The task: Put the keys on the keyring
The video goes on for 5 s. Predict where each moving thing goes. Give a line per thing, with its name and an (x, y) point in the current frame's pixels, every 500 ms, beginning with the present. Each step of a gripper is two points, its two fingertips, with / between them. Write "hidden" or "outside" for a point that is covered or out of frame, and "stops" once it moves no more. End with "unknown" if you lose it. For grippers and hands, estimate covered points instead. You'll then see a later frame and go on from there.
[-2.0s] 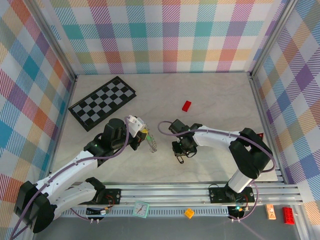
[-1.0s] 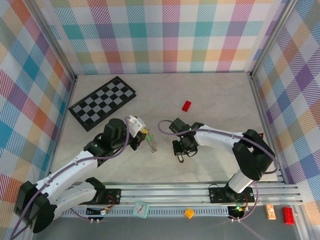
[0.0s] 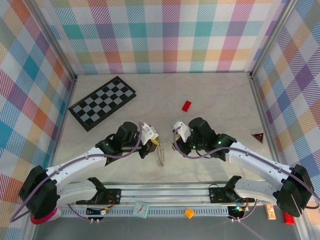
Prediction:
large metal keyring with small rings: (160, 151) (162, 151) (163, 151) (165, 151) (164, 150) (164, 148) (165, 147) stops
key with green tag: (158, 142) hidden hidden hidden hidden hidden hidden hidden hidden (165, 139) hidden
key with black tag: (174, 147) (172, 146) (171, 146) (169, 145) (169, 145) (169, 145) (169, 144) stops
robot's left gripper: (158, 144)/(158, 144) (163, 144)/(163, 144) (164, 146)/(164, 146) (164, 146)/(164, 146) (165, 142)/(165, 142) (164, 141)/(164, 141) (164, 139)/(164, 139) (165, 140)/(165, 140) stops
robot's right gripper: (173, 144)/(173, 144) (169, 146)/(169, 145) (167, 145)/(167, 145) (166, 145)/(166, 144) (167, 141)/(168, 140) (167, 140)/(167, 140) (169, 141)/(169, 141) (168, 142)/(168, 142) (168, 142)/(168, 141) (168, 140)/(168, 140) (169, 139)/(169, 138)

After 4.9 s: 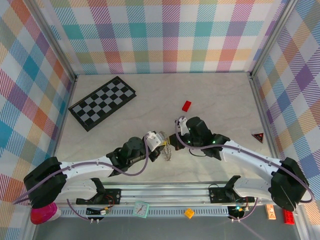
large metal keyring with small rings: (166, 146) (165, 146) (169, 150) (171, 154) (171, 157) (171, 157) (171, 158) (170, 157) (166, 157) stops
key with black tag: (168, 143) (167, 142) (170, 146) (171, 148) (170, 154) (170, 155) (170, 156) (169, 156) stops
robot's left gripper: (166, 142)/(166, 142) (165, 141)/(165, 141) (168, 144)/(168, 144) (170, 147)/(170, 147) (170, 150)/(170, 150) (170, 151)/(170, 151) (170, 151)/(170, 151) (165, 141)/(168, 150) (163, 145)/(165, 153) (165, 150)/(166, 151) (166, 150)/(166, 150)
robot's right gripper: (169, 138)/(170, 138) (166, 140)/(169, 140) (173, 140)/(179, 132) (173, 147)/(174, 141) (172, 150)/(172, 147) (172, 153)/(172, 150) (171, 152)/(171, 151) (171, 150)/(171, 150) (169, 151)/(169, 150) (167, 152)/(167, 151) (171, 153)/(172, 146)

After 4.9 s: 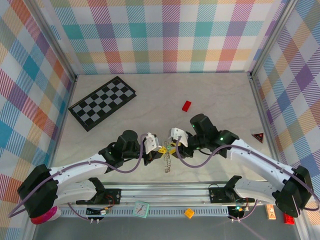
robot's right gripper: (170, 153)/(171, 146) (171, 152)/(172, 148) (171, 150)/(171, 150) (171, 152)/(171, 151) (173, 153)/(174, 150) (171, 152)/(172, 148) (177, 152)/(178, 147) (169, 150)/(170, 145) (168, 150)/(168, 149) (168, 151)/(168, 151) (167, 152)/(167, 146)

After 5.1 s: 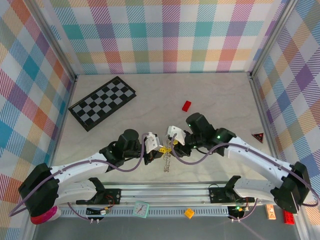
robot's right gripper: (168, 151)/(170, 144) (171, 148)/(175, 145) (170, 150)/(171, 149) (172, 150)/(172, 150) (173, 151)/(176, 147) (171, 153)/(172, 147) (170, 152)/(171, 147) (169, 149)/(169, 149) (169, 149)/(169, 148) (170, 150)/(170, 150) (170, 152)/(171, 146)

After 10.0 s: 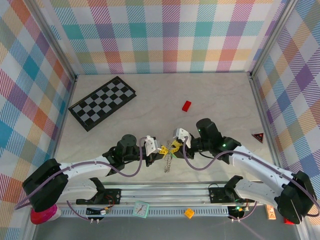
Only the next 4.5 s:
robot's left gripper: (168, 151)/(168, 151) (168, 152)/(168, 152) (167, 145)/(168, 150) (167, 149)/(167, 151) stops

